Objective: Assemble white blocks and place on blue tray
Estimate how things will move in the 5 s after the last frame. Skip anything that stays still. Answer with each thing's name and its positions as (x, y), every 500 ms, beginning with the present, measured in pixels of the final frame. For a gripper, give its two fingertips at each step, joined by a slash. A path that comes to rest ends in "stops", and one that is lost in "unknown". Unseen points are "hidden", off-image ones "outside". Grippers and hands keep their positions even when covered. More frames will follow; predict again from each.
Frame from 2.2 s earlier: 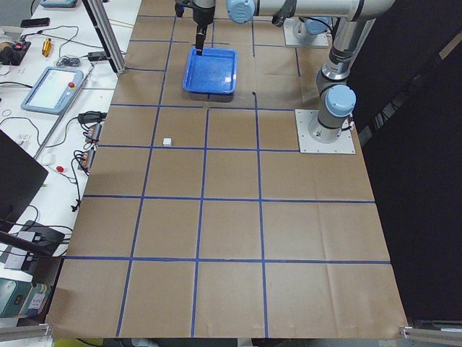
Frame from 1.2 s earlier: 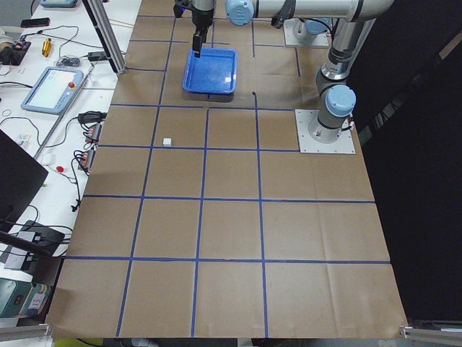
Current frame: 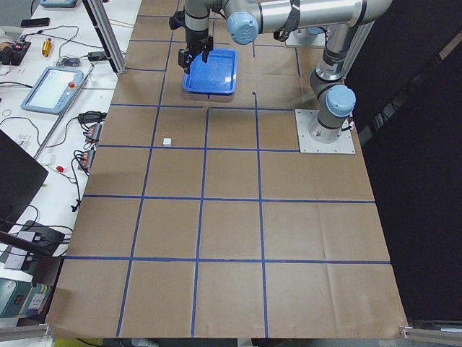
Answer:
small white block: (167, 142) (167, 142) (167, 142) (167, 142) (167, 142) (167, 138) (171, 123) (187, 86) (197, 71) (204, 71) (211, 72)
robot's left gripper: (187, 80)/(204, 70) (179, 107)/(199, 100) (165, 133)/(186, 130) (158, 140)/(177, 139) (160, 144)/(179, 144) (166, 145)/(176, 145) (166, 127)/(173, 128) (180, 87)/(187, 88) (203, 70)/(209, 71) (212, 72)/(219, 73) (213, 76)/(219, 76)
robot's right gripper: outside outside outside outside outside outside outside outside (207, 8)/(193, 7) (207, 12)/(193, 11) (207, 17)/(194, 16)

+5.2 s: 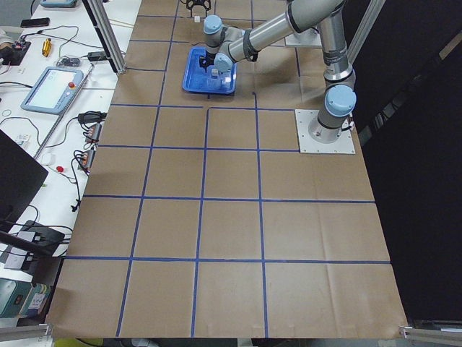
small white block: (197, 19) (197, 19) (197, 19) (196, 18) (194, 16) (192, 15) (194, 23) (197, 37) (203, 50) (209, 59) (211, 62)
robot's left gripper: (209, 72)/(222, 73) (207, 60)/(224, 59) (208, 49)/(225, 42) (212, 49)/(223, 37) (212, 50)/(217, 37) stops
robot's right gripper: (208, 18)/(194, 17) (207, 19)/(194, 18) (204, 20)/(196, 20) (202, 20)/(197, 19) (201, 18)/(195, 17) (197, 14)/(191, 14) (199, 22)/(193, 22) (201, 36)/(194, 36) (208, 53)/(202, 53) (214, 61)/(208, 60) (216, 64)/(209, 64)

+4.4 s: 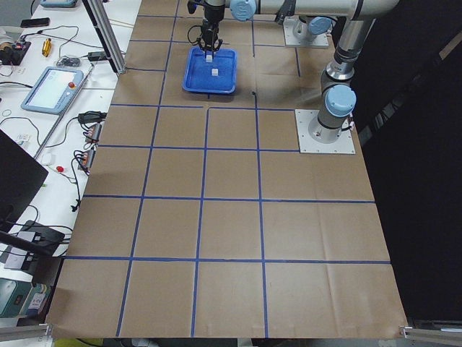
small white block: (209, 59) (211, 61) (213, 64) stops
robot's right gripper: (213, 59)/(207, 59) (215, 64)/(209, 63) (218, 66)/(212, 65) stops

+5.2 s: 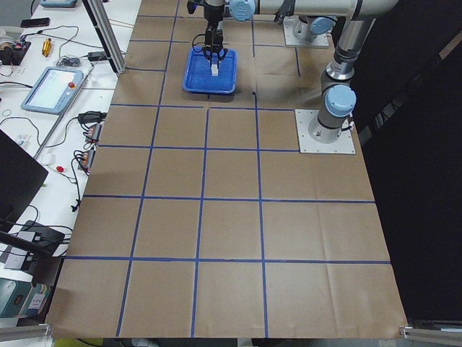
robot's right gripper: (219, 68)/(213, 68) (219, 68)/(213, 68) (219, 68)/(213, 68) (219, 68)/(213, 68) (219, 68)/(213, 68) (220, 68)/(212, 68) (223, 66)/(207, 64) (219, 62)/(204, 60) (216, 56)/(200, 53) (209, 41)/(195, 37) (206, 29)/(193, 25)

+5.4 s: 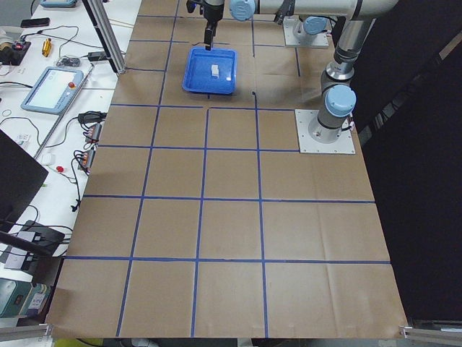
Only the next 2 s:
robot's right gripper: (203, 16)/(193, 10) outside outside outside outside

